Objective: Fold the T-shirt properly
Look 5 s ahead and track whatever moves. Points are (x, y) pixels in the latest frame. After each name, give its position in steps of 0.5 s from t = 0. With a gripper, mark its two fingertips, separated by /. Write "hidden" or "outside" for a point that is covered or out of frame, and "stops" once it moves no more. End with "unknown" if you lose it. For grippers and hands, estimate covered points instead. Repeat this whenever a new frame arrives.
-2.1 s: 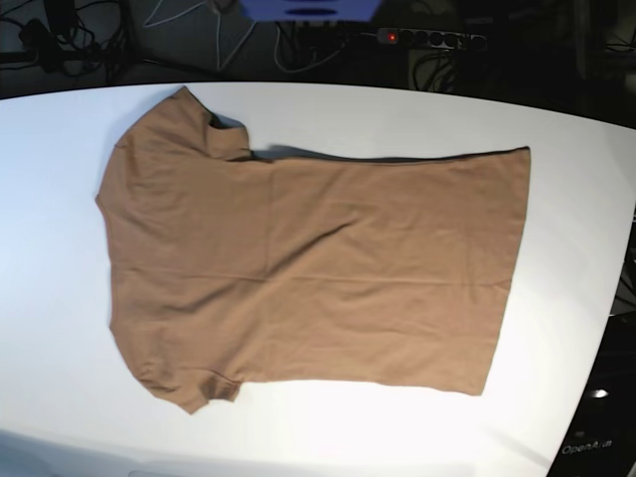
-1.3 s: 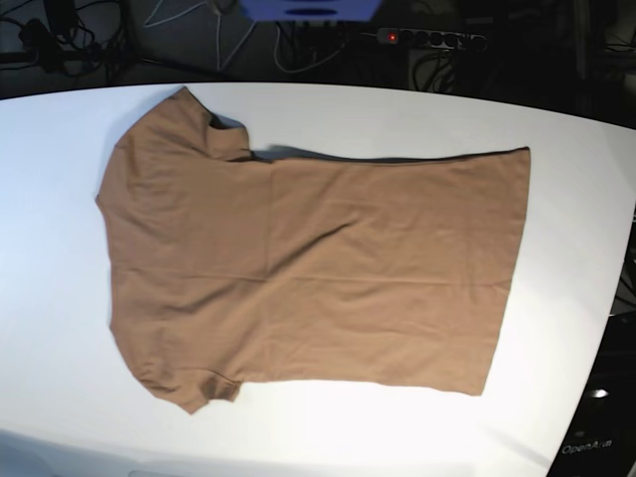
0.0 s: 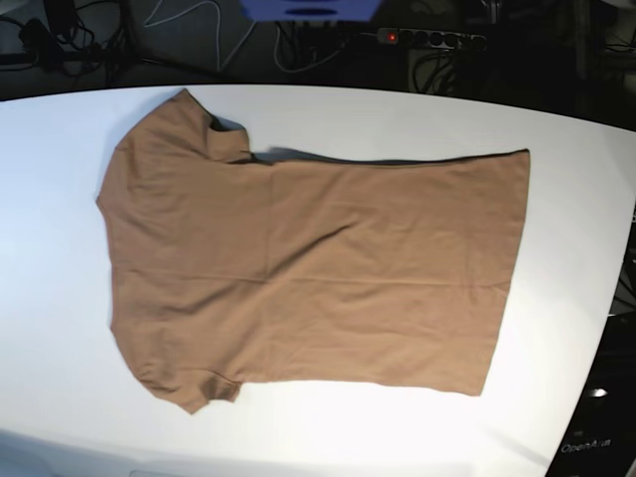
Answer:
robot's left gripper: (486, 19)/(485, 19) (473, 57)/(472, 57) (500, 119)/(474, 116) (525, 118)/(493, 116) (534, 118)/(503, 117) (542, 117)/(511, 117) (542, 117)/(511, 117) (543, 116)/(512, 116) (543, 117)/(512, 116) (528, 119)/(527, 119) (520, 140)/(517, 140)
robot's right gripper: outside (141, 31)/(140, 31) (128, 127)/(127, 127) (138, 165)/(111, 162) (107, 158)/(98, 148) (133, 145)/(125, 133) (140, 136)/(131, 128) (147, 138)/(140, 132) (162, 133)/(158, 129) (174, 128)/(174, 128) (174, 127)/(174, 127)

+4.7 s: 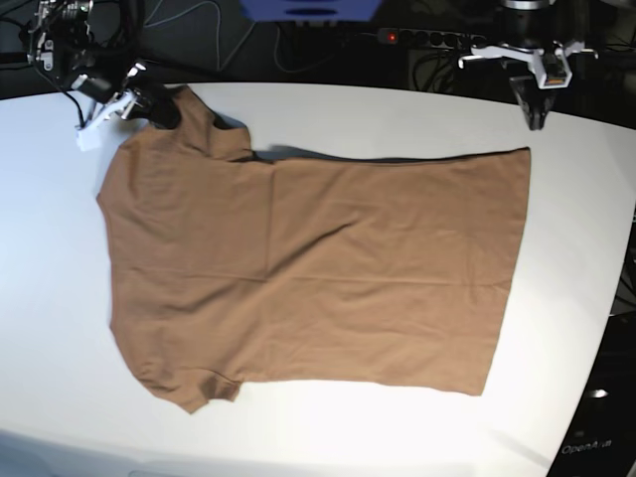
robot's left gripper: (530, 125)/(527, 125) (550, 148)/(547, 148) (607, 136)/(604, 136) (591, 165)/(588, 164) (560, 159)/(557, 159) (552, 155)/(549, 155) (552, 160)/(536, 158) (538, 156)/(521, 156) (534, 160)/(516, 160) (521, 164)/(507, 164) (515, 161)/(513, 161)

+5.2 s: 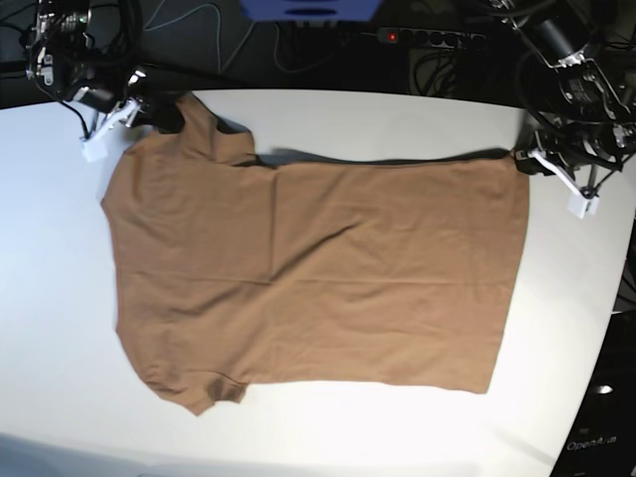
brown T-shirt: (305, 267) (309, 268) (310, 278) (313, 282) (315, 286) (313, 295) (311, 301) (309, 304) (307, 307) (306, 309) (303, 310)
robot's left gripper: (522, 161)/(521, 161) (522, 166)/(520, 166) (537, 189)/(535, 189) (546, 190)/(544, 190) (557, 221)/(555, 221) (542, 239)/(540, 238) (532, 282)/(530, 282) (546, 290)/(544, 290) (546, 302)/(544, 302) (524, 324)/(521, 324) (519, 313)/(516, 312)
robot's right gripper: (181, 132)/(181, 132) (182, 138)/(181, 138) (170, 194)/(170, 194) (178, 221)/(177, 222) (181, 244)/(180, 244) (170, 262)/(170, 262) (164, 284)/(163, 284) (153, 290)/(153, 290) (156, 298)/(156, 298) (159, 300)/(158, 300) (162, 291)/(162, 292)

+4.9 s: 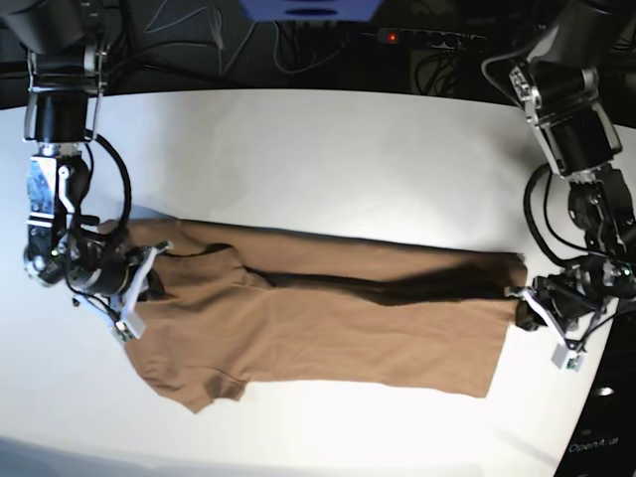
brown T-shirt: (303, 310) (300, 312) (298, 313) (297, 313) (296, 313) (296, 313) (295, 312) (294, 299) (292, 276) (290, 254) (290, 233)
robot's left gripper: (522, 318)/(519, 318) (520, 317)/(518, 316) (521, 317)/(519, 316) (532, 327)/(507, 321) (525, 325)/(507, 321) (485, 314)/(483, 313) (468, 283)/(465, 283) (471, 264)/(469, 263) (472, 224)/(469, 223) (473, 192)/(470, 191) (467, 166)/(464, 165)
robot's right gripper: (163, 292)/(162, 292) (153, 303)/(152, 304) (150, 306)/(149, 306) (170, 296)/(145, 311) (160, 297)/(153, 301) (163, 277)/(163, 277) (166, 270)/(166, 270) (163, 259)/(162, 259) (151, 248)/(151, 248) (141, 211)/(140, 211) (135, 179)/(135, 179)

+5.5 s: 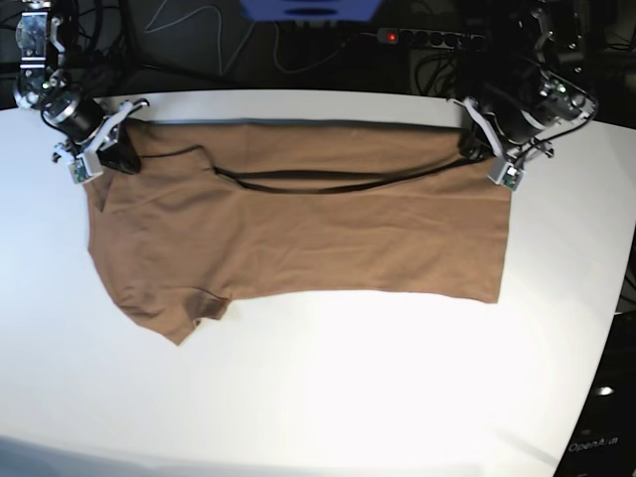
robot's left gripper: (467, 146)/(465, 144) (479, 149)/(477, 147) (480, 150)/(478, 149) (478, 149)/(475, 148) (478, 146)/(472, 143) (485, 170)/(462, 158) (486, 174)/(462, 162) (488, 190)/(464, 178) (490, 202)/(466, 190) stops
robot's right gripper: (139, 160)/(138, 160) (129, 160)/(128, 160) (126, 163)/(126, 163) (126, 181)/(126, 181) (127, 179)/(126, 179) (99, 184)/(98, 185) (86, 179)/(85, 179) (42, 149)/(41, 149) (43, 151)/(33, 150) (40, 148)/(31, 148) (37, 149)/(28, 148)

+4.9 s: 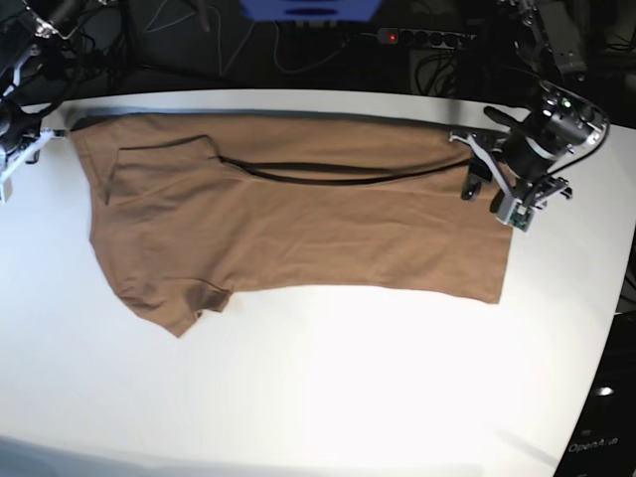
robot's right gripper: (35, 156)/(26, 155) (41, 139)/(33, 138) (66, 152)/(40, 153) (38, 168)/(8, 167) (29, 152)/outside (66, 158)/(35, 165) (79, 185)/(48, 192) (76, 179)/(45, 186) (98, 180)/(68, 187) (89, 177)/(60, 183) (95, 175)/(66, 179)

